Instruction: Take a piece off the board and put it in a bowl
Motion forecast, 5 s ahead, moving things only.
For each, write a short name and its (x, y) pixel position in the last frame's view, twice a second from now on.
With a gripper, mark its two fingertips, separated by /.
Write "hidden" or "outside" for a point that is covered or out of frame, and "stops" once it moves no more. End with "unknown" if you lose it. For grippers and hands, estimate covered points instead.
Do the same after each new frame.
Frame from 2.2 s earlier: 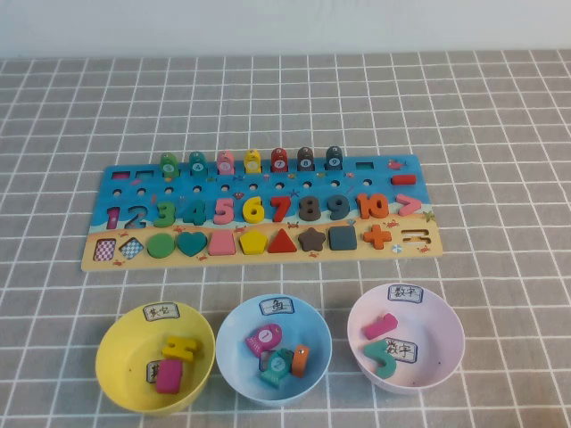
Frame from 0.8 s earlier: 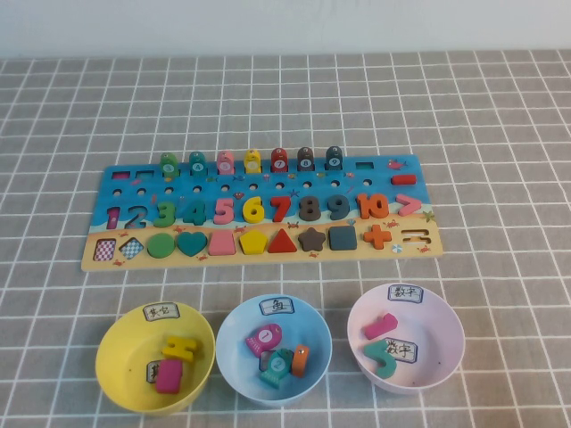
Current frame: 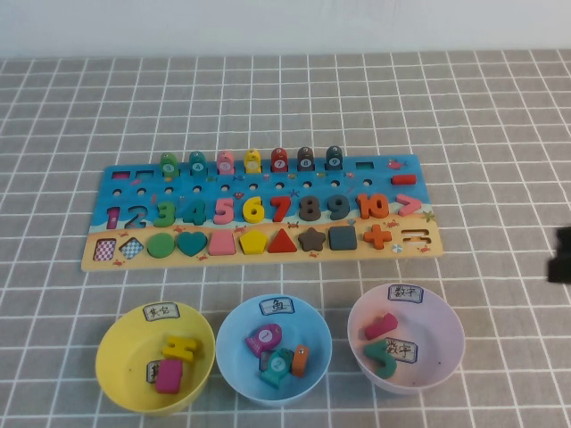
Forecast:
orange plus-shaped piece: (377, 236) (377, 236) (377, 236) (377, 236) (377, 236) (377, 236) (377, 236) (377, 236) (380, 235) (381, 230) (382, 224)
robot's right gripper: (555, 272)/(555, 272) (426, 232)/(426, 232) (373, 233)/(399, 232) (363, 226)/(393, 225) (365, 226)/(395, 224) (363, 228)/(395, 226) (362, 235)/(396, 232) (362, 236)/(395, 233) (367, 237)/(393, 234) (367, 227)/(392, 225) (370, 211)/(397, 207)

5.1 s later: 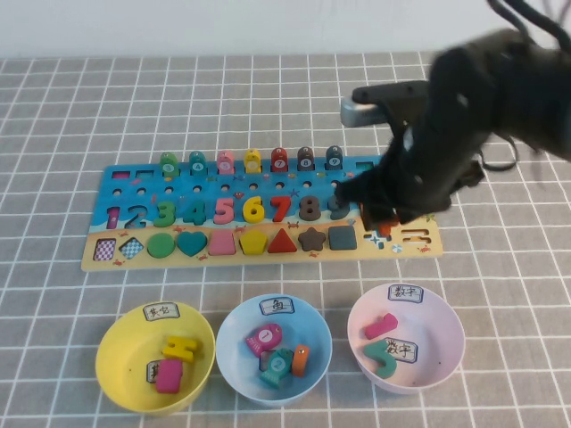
orange plus-shaped piece: (383, 223) hidden hidden hidden (186, 357) (189, 370) stops
robot's right gripper: (372, 222)/(399, 218) (351, 280)/(379, 271) (236, 320)/(261, 301) (159, 367)/(184, 348) (171, 357)/(196, 340) (166, 366)/(199, 343) (170, 354)/(192, 338) (245, 383)/(245, 383) outside (473, 424)/(473, 424) outside

